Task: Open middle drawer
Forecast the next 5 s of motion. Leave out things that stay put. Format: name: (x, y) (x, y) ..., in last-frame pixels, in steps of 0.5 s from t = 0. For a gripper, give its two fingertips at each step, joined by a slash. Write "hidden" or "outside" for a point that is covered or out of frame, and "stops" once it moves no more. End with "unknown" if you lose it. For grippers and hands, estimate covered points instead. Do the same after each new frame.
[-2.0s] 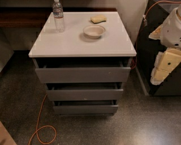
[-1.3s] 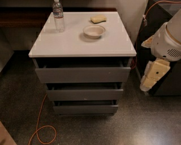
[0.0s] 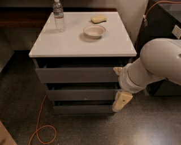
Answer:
robot gripper: (114, 69)/(115, 110) (110, 71)/(113, 112) (106, 74)/(111, 114) (102, 77)/(108, 115) (99, 81)/(104, 115) (96, 86)/(101, 115) (95, 88)/(99, 115) (95, 88)/(98, 115) (95, 89)/(98, 114) (94, 87)/(96, 112) (93, 86)/(94, 110)

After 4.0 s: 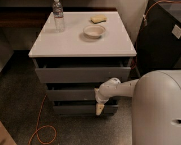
robot gripper: (95, 89)/(98, 114) (94, 87)/(96, 112) (93, 86)/(94, 110) (91, 86)/(92, 107) (90, 89)/(90, 103) (90, 91)/(89, 100) (89, 91)/(89, 100) (89, 92)/(89, 101) stops

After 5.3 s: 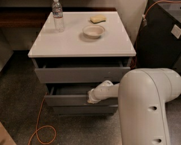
gray drawer: (84, 93) (84, 94) (84, 95) (84, 96) (84, 98) stops
robot gripper: (89, 93)/(89, 101) (88, 94)/(88, 102) (87, 96)/(87, 104) (86, 99)/(86, 106) (85, 102)/(85, 108) (84, 103)/(85, 107) (84, 103)/(85, 105) (84, 103)/(85, 104) (85, 102)/(86, 104) stops

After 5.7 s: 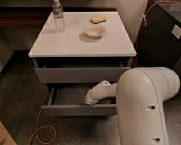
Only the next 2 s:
gray drawer: (84, 98) (84, 99) (84, 101) (84, 104) (84, 106)
robot gripper: (85, 102)/(86, 104) (85, 104)/(86, 106) (84, 108)/(85, 109) (83, 112)/(84, 113) (82, 116)/(83, 118)

